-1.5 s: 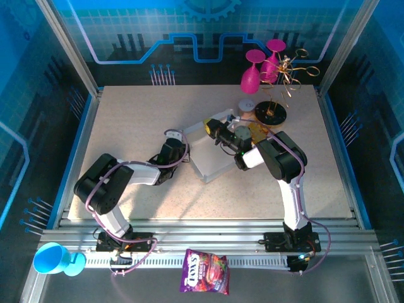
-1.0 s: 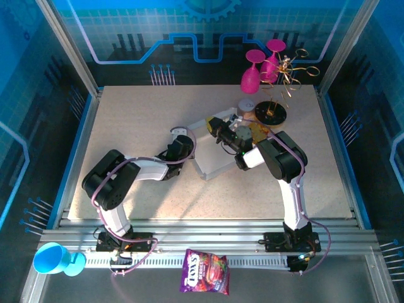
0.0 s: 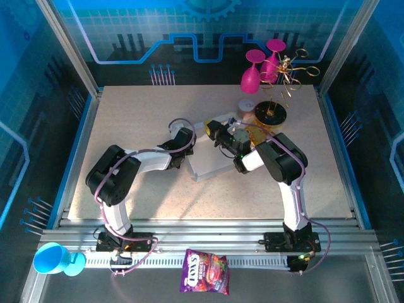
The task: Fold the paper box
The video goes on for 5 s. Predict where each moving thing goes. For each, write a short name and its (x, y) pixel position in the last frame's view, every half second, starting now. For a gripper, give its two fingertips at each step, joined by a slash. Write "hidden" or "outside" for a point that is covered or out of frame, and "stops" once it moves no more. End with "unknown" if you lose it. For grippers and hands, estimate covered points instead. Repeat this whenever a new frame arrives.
white paper box: (211, 146) (207, 147) (202, 149) (200, 148) (196, 146) (192, 141) (193, 134) (196, 142) (200, 150) (200, 153) (200, 155)
robot's left gripper: (179, 143)/(183, 143) (177, 140)/(177, 140) (172, 142)/(176, 141) (165, 142)/(174, 140) (169, 143)/(169, 143) (160, 141)/(160, 141) (163, 127)/(163, 127) (166, 132)/(166, 132) (172, 143)/(172, 143) stops
robot's right gripper: (205, 123)/(205, 123) (202, 124)/(202, 124) (200, 126)/(200, 126) (200, 125)/(200, 125) (202, 123)/(202, 130) (220, 105)/(222, 120) (238, 96)/(244, 109) (239, 100)/(245, 111) (224, 111)/(231, 119) (223, 112)/(227, 118) (218, 116)/(223, 122)

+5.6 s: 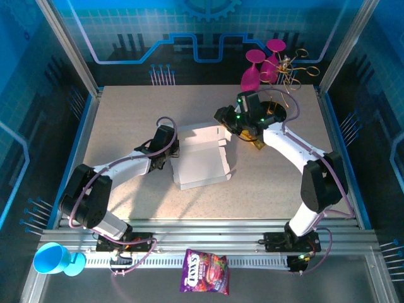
robot's right gripper: (215, 118)/(221, 123) (219, 119)/(225, 124) (215, 121)/(218, 124) (215, 117)/(216, 120) (240, 137)/(242, 141) (227, 148)/(229, 152) (225, 146)/(227, 149) (220, 142)/(222, 146) (224, 143)/(228, 149) (220, 141)/(224, 146) (213, 141)/(217, 145)

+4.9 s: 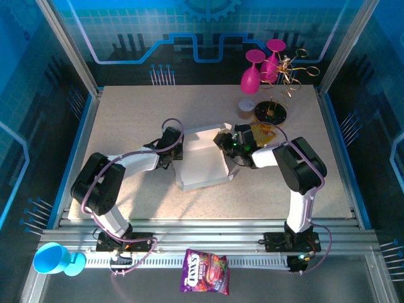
white paper box: (203, 157) (202, 157) (201, 157) (200, 160) (201, 160) (201, 159) (200, 160) (198, 161) (194, 162) stops
robot's left gripper: (174, 150)/(174, 150) (174, 150)/(174, 150) (174, 150)/(174, 150) (174, 150)/(174, 150) (175, 150)/(175, 150) (176, 148)/(176, 148) (177, 147)/(177, 147) (178, 145)/(178, 145) stops
robot's right gripper: (215, 140)/(218, 144) (214, 144)/(216, 146) (214, 146)/(215, 148) (213, 143)/(217, 146) (246, 120)/(250, 122) (233, 134)/(236, 135) (232, 143)/(234, 143) (226, 145)/(230, 144) (223, 149)/(228, 146) (220, 155)/(227, 150) (219, 160)/(227, 154)

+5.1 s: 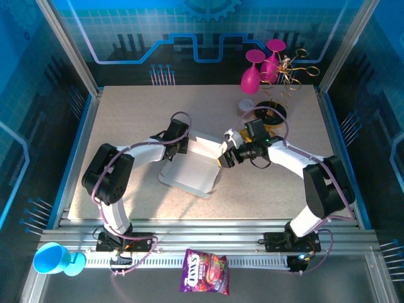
white paper box: (193, 163) (195, 162) (195, 159) (195, 156) (195, 153) (198, 152) (196, 153) (196, 152) (194, 153) (206, 144) (206, 144)
robot's left gripper: (179, 143)/(179, 143) (179, 142)/(179, 142) (180, 140)/(180, 140) (181, 138)/(181, 138) stops
robot's right gripper: (218, 161)/(226, 154) (228, 146)/(237, 141) (234, 151)/(241, 150) (222, 146)/(229, 141) (218, 143)/(226, 138) (217, 141)/(222, 138) (218, 141)/(222, 139) (216, 144)/(222, 141) (215, 147)/(224, 143) (220, 146)/(227, 142) (237, 124)/(243, 124)

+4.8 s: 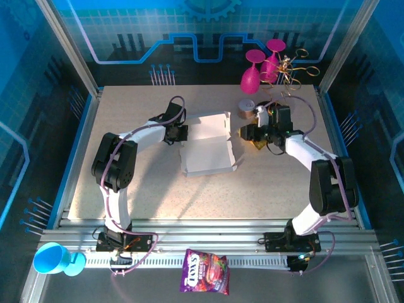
white paper box: (206, 144) (205, 145) (205, 146) (205, 145) (205, 143) (205, 141) (204, 143) (199, 151) (201, 158) (204, 160) (206, 161)
robot's left gripper: (181, 136)/(181, 136) (181, 136)/(181, 136) (182, 136)/(182, 136) (182, 135)/(182, 135) (181, 135)/(181, 135) (180, 134)/(180, 134) (179, 134)/(180, 134) (176, 140)/(176, 140) (179, 147)/(179, 147) stops
robot's right gripper: (239, 131)/(246, 130) (229, 127)/(235, 126) (224, 129)/(230, 128) (223, 131)/(228, 130) (223, 128)/(226, 127) (222, 125)/(224, 125) (223, 125)/(223, 125) (221, 138)/(222, 138) (225, 145)/(226, 145) stops

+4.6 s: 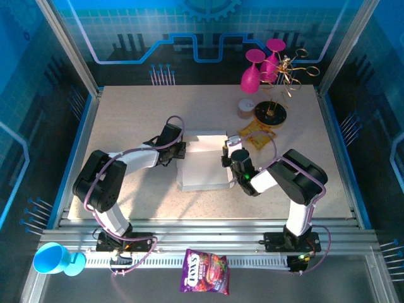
robot's right gripper: (227, 145)/(228, 145) (226, 145)/(229, 144) (228, 145)/(233, 144) (227, 145)/(233, 143) (230, 142)/(238, 140) (225, 140)/(233, 138) (228, 138)/(229, 137) (227, 138)/(227, 138) (226, 137)/(226, 136) (228, 140)/(228, 140) (227, 140)/(229, 140)

